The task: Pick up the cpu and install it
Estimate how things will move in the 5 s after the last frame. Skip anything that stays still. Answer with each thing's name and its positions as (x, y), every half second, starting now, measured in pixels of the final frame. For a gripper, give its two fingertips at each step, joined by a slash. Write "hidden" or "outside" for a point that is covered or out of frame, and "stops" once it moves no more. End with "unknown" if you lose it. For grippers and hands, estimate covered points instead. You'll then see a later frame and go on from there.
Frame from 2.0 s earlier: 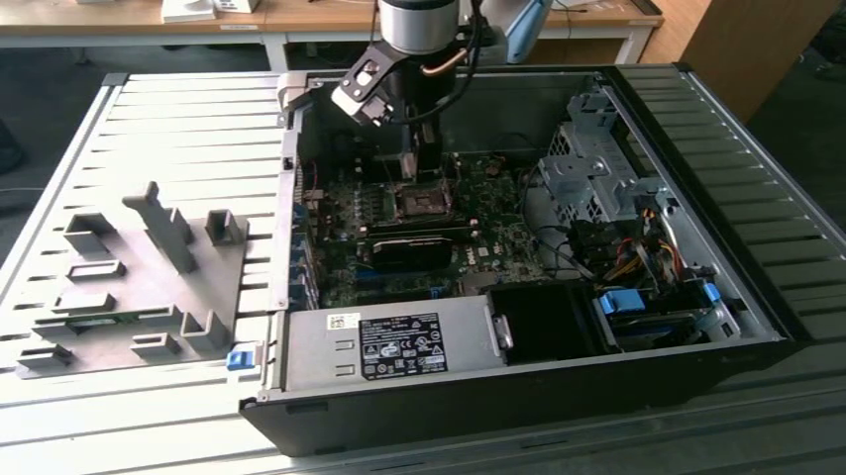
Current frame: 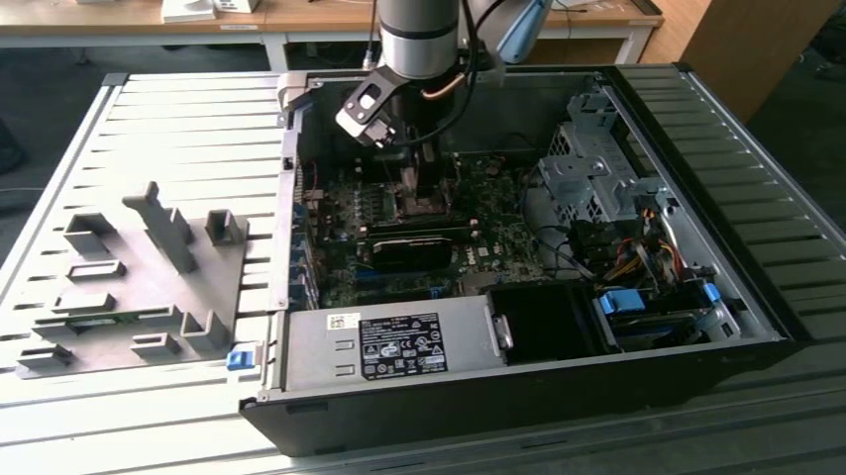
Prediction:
square silver CPU: (419, 178) (419, 182) (419, 185) (420, 188) (420, 190) (420, 192) stops
gripper: (426, 204)/(421, 180) (426, 207)/(421, 183) (426, 211)/(421, 187) (427, 214)/(422, 190) (427, 215)/(422, 191) (427, 217)/(422, 193) (426, 219)/(421, 196) stops

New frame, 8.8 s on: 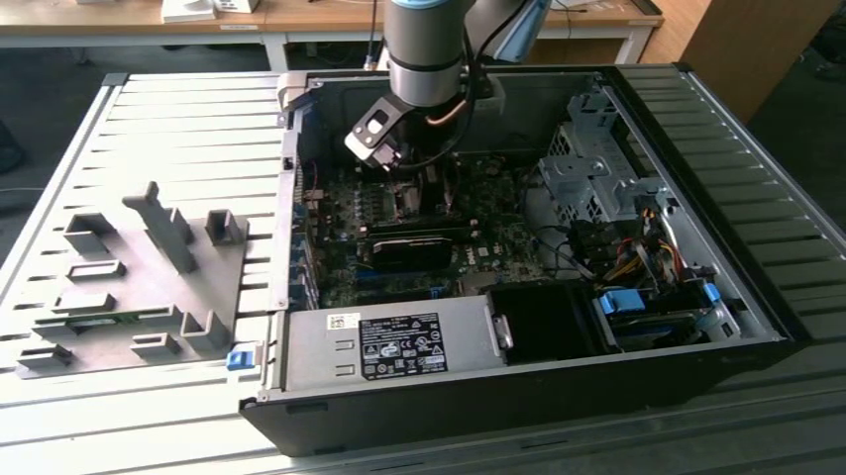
gripper: (428, 220)/(422, 193) (427, 216)/(422, 194) (424, 209)/(422, 199) (423, 203)/(423, 202) (423, 201)/(423, 200) (423, 199)/(422, 199) (422, 197)/(422, 197) (422, 194)/(422, 194) (423, 191)/(422, 191) (423, 183)/(423, 183) (424, 173)/(423, 173)

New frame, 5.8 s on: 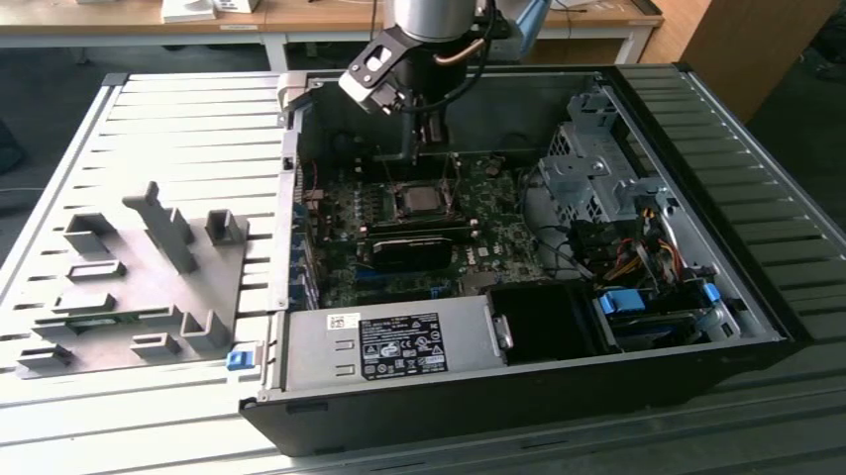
gripper: (425, 175)/(425, 175) (427, 177)/(427, 177) (431, 175)/(430, 175) (433, 173)/(433, 172) (446, 171)/(446, 170) (451, 169)/(451, 168) (454, 169)/(454, 169) (459, 169)/(459, 169) (464, 169)/(463, 168) (468, 168)/(468, 168) (471, 169)/(471, 169)

